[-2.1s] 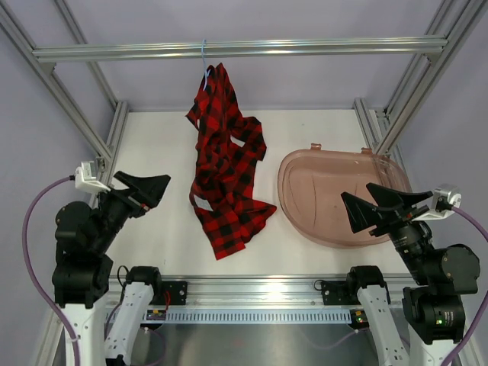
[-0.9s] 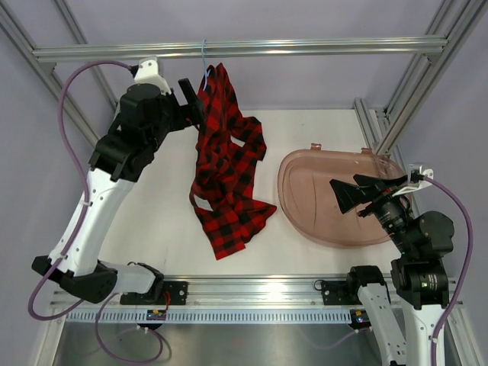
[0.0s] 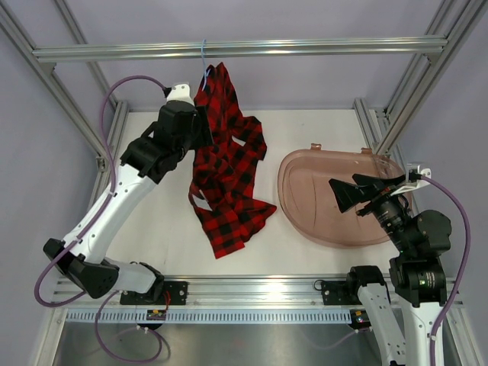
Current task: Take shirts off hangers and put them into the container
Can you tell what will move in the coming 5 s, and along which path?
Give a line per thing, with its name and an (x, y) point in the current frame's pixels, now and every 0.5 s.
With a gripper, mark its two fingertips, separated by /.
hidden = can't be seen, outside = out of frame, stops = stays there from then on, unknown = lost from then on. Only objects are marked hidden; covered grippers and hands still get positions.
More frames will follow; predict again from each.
red and black plaid shirt: (226, 167) (223, 165) (224, 166) (230, 178) (235, 195) (236, 198) (237, 199) (237, 199) (238, 200) (239, 198) (240, 196)
light blue wire hanger: (205, 93) (197, 93) (212, 102) (233, 129) (244, 161) (247, 170) (247, 171) (248, 171) (248, 171) (251, 168) (258, 161)
robot's left gripper: (191, 134)/(209, 132) (198, 131)/(198, 131) (194, 121)/(194, 121) (208, 170)/(208, 170) (217, 191)/(217, 191) (223, 198)/(223, 198) (224, 198)/(224, 198) (222, 196)/(228, 198) (192, 191)/(213, 198) (192, 218)/(208, 222) (198, 218)/(198, 218)
robot's right gripper: (332, 179)/(354, 174) (328, 178)/(349, 173) (324, 175)/(344, 171) (315, 164)/(331, 159) (260, 144)/(277, 135) (241, 140)/(255, 133) (242, 143)/(251, 137) (246, 140)/(246, 140) (248, 142)/(248, 142) (252, 134)/(252, 134) (256, 132)/(256, 132)

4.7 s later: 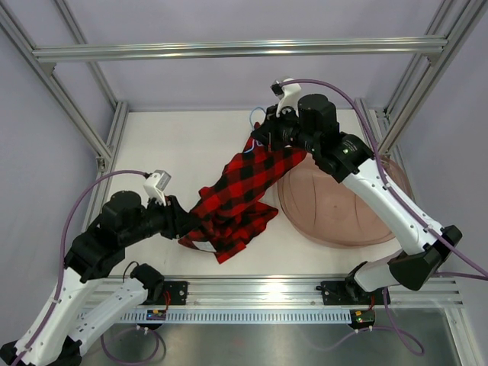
red and black plaid shirt: (241, 197) (240, 194) (244, 192) (243, 198) (242, 204) (241, 210) stops
light blue wire hanger: (253, 165) (263, 158) (282, 154) (274, 165) (265, 176) (257, 187) (247, 195) (246, 191) (247, 183) stops
robot's left gripper: (196, 219)/(201, 221) (191, 221)/(191, 221) (173, 219)/(173, 219) (179, 222)/(179, 222) (198, 215)/(198, 215) (176, 206)/(185, 205) (194, 171)/(206, 173) (211, 190)/(220, 193) (213, 197)/(221, 200) (222, 197)/(228, 200) (227, 200)/(227, 200)
robot's right gripper: (254, 133)/(254, 133) (261, 129)/(261, 129) (303, 124)/(303, 124) (303, 124)/(303, 124) (258, 129)/(258, 129) (251, 152)/(251, 152) (239, 170)/(239, 170) (240, 156)/(240, 156) (242, 149)/(242, 149) stops

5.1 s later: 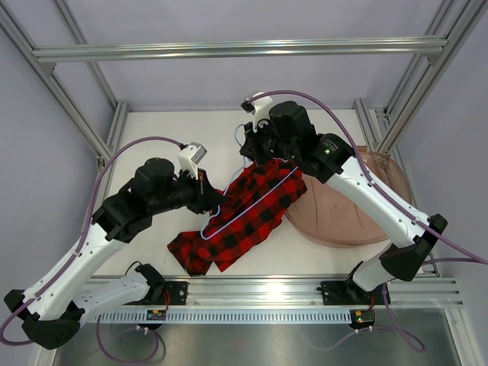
red and black plaid shirt: (244, 212) (244, 212) (244, 212) (244, 212) (244, 212) (244, 212) (244, 212) (244, 212) (244, 212) (244, 212) (239, 170)
light blue wire hanger: (247, 184) (224, 166) (162, 124) (144, 107) (137, 98) (135, 101) (132, 96) (130, 99) stops
robot's left gripper: (226, 199)/(226, 199) (205, 188)/(205, 188) (151, 147)/(151, 147) (134, 126)/(134, 126) (130, 117)/(130, 117) (129, 121)/(129, 121) (107, 144)/(138, 135) (189, 150)/(211, 158) (221, 183)/(242, 189) (242, 194)/(242, 194) (242, 113)/(242, 113)
robot's right gripper: (242, 151)/(243, 151) (253, 157)/(278, 139) (301, 173)/(325, 154) (294, 180)/(317, 161) (292, 183)/(315, 164) (292, 185)/(316, 165) (291, 186)/(315, 167) (289, 185)/(313, 166) (291, 187)/(314, 168) (295, 189)/(318, 171) (325, 168)/(358, 167)

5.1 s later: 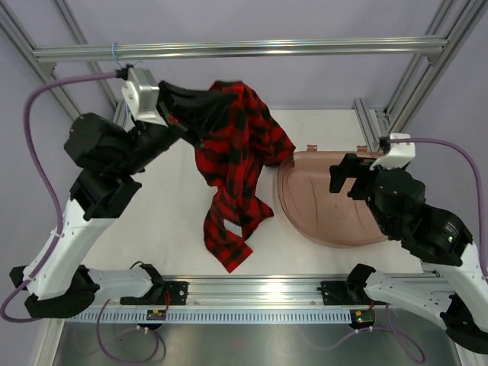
red and black plaid shirt: (238, 163) (283, 158) (303, 164) (251, 160) (213, 173) (250, 190) (272, 167) (265, 198) (298, 186) (323, 180) (342, 170)
robot's left gripper: (239, 92)/(239, 92) (315, 29)/(315, 29) (344, 44)/(344, 44) (271, 39)/(271, 39) (217, 57)/(217, 57) (272, 56)/(272, 56) (279, 89)/(279, 89) (255, 133)/(255, 133) (246, 147)/(246, 147) (274, 153)/(274, 153) (283, 152)/(283, 152)
robot's right gripper: (333, 166)/(367, 168) (380, 171)/(410, 183) (360, 174)/(391, 181) (304, 191)/(328, 180) (282, 247)/(281, 235) (243, 299)/(236, 288) (193, 274)/(196, 262) (180, 216)/(189, 205) (245, 176)/(257, 170) (284, 154)/(297, 151) (307, 134)/(320, 131)

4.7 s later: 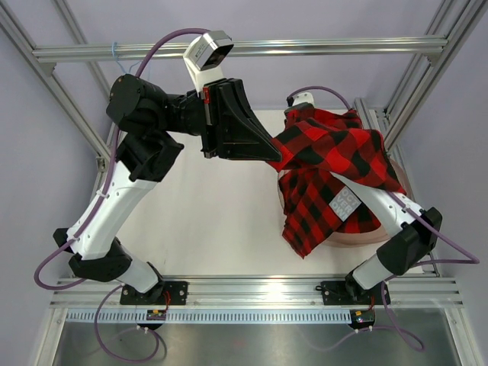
red and black plaid shirt: (337, 172) (347, 169) (358, 165) (358, 168) (356, 174) (351, 186) (344, 195) (329, 195) (323, 192) (319, 188) (324, 199)
translucent pink plastic tub: (345, 197) (345, 197) (345, 197) (345, 197) (345, 197) (345, 197) (342, 197) (334, 197) (329, 196) (325, 195) (324, 195)
robot's left gripper: (281, 153)/(281, 153) (289, 151)/(289, 151) (293, 153)/(293, 153) (298, 157)/(298, 157) (341, 181)/(341, 181) (365, 161)/(365, 161) (367, 158)/(367, 158) (359, 141)/(359, 141) (340, 118)/(339, 114) (326, 102)/(318, 109) (349, 135)/(352, 134)
robot's right gripper: (298, 144)/(311, 141) (315, 131)/(328, 129) (322, 122)/(334, 120) (322, 117)/(335, 115) (319, 133)/(332, 131) (302, 162)/(318, 159) (285, 183)/(304, 178) (271, 209)/(293, 200) (269, 213)/(291, 205) (267, 208)/(291, 198) (259, 199)/(283, 188)

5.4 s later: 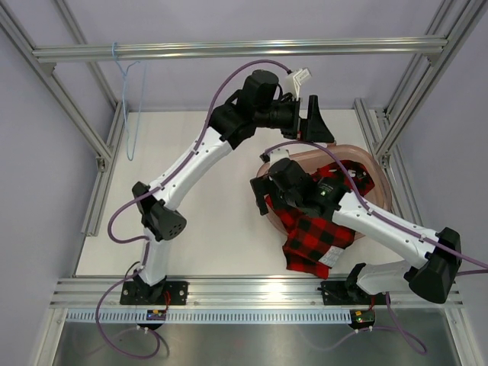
red and black plaid shirt: (320, 213) (320, 213) (320, 213) (320, 213) (320, 213) (321, 207) (333, 186) (332, 178) (320, 194) stops
robot's left gripper: (315, 136)/(333, 139) (249, 106)/(276, 117) (204, 164)/(228, 173) (203, 169)/(223, 181) (196, 172)/(214, 186) (198, 175)/(216, 190) (201, 177)/(219, 191) (201, 177)/(219, 191) (210, 181)/(229, 193) (215, 189)/(239, 198) (219, 201)/(246, 207)
robot's right gripper: (259, 202)/(283, 191) (266, 205)/(290, 194) (303, 208)/(332, 207) (305, 224)/(323, 224) (311, 223)/(311, 223) (319, 176)/(319, 176) (362, 110)/(362, 110) (355, 100)/(355, 100) (324, 196)/(324, 196) (310, 184)/(334, 192) (307, 185)/(332, 186)

